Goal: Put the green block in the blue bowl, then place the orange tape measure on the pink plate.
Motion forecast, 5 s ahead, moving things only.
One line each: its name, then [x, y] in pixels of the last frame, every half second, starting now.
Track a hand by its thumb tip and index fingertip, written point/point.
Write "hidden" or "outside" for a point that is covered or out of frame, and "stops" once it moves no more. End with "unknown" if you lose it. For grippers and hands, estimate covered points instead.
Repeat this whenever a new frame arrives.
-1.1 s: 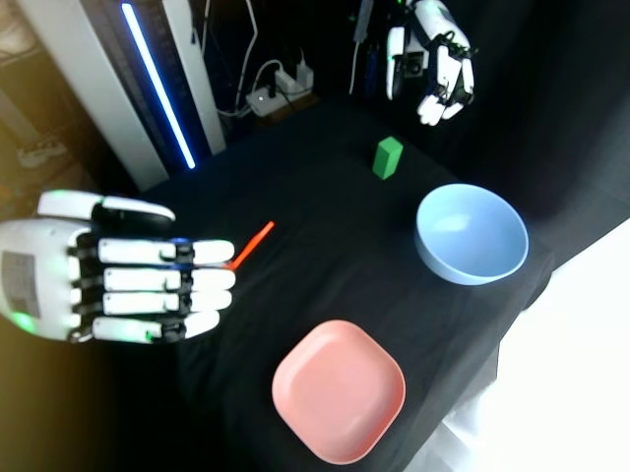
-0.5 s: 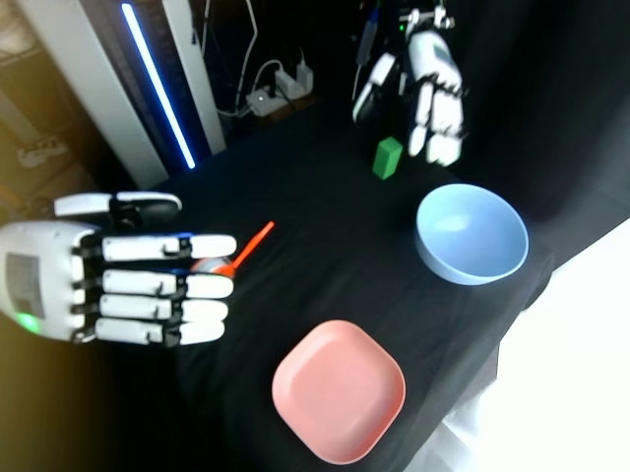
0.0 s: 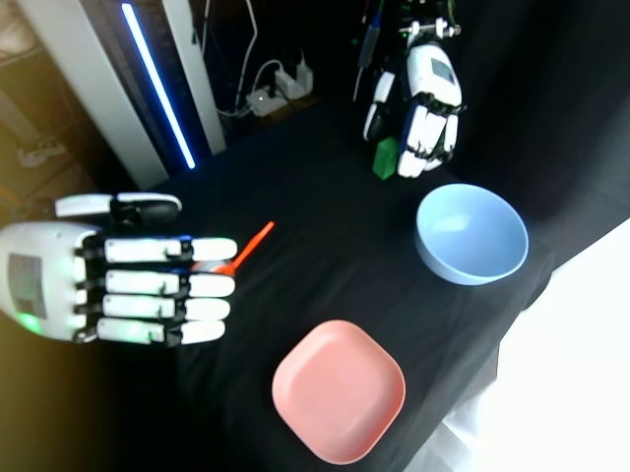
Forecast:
green block: [388, 157] [406, 153] [424, 148] [441, 153] [455, 198] [470, 242] [455, 242] stops
orange tape measure: [212, 271] [212, 271] [212, 271] [212, 271] [212, 271] [212, 271] [212, 271] [212, 271] [208, 273] [203, 274] [198, 274]
left robot hand: [178, 206]/[234, 249] [179, 207]/[234, 252] [179, 208]/[234, 256] [177, 210]/[233, 259] [169, 213]/[226, 260] [160, 217]/[220, 261] [157, 213]/[223, 255] [166, 224]/[227, 254] [181, 238]/[224, 258] [193, 250]/[220, 262] [194, 254]/[219, 265]
right robot hand: [368, 139]/[403, 172] [389, 135]/[414, 158] [409, 132]/[424, 144] [425, 134]/[436, 141] [426, 162]/[451, 182] [426, 189]/[466, 224] [399, 146]/[452, 176] [375, 111]/[441, 139] [367, 105]/[438, 133] [364, 105]/[435, 135] [365, 105]/[432, 136]

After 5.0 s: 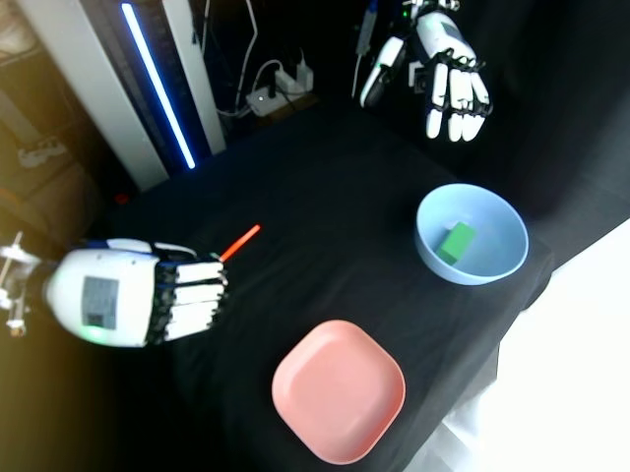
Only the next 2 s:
orange tape measure: [198, 274] [204, 257] hidden [338, 379] [353, 399]
left robot hand: [194, 254]/[219, 265] [197, 236]/[230, 224] [299, 314]/[348, 314] [329, 354]/[375, 361] [325, 286]/[424, 309]
right robot hand: [365, 105]/[432, 136] [367, 106]/[432, 137] [371, 112]/[430, 141] [371, 118]/[429, 147] [367, 114]/[428, 144]

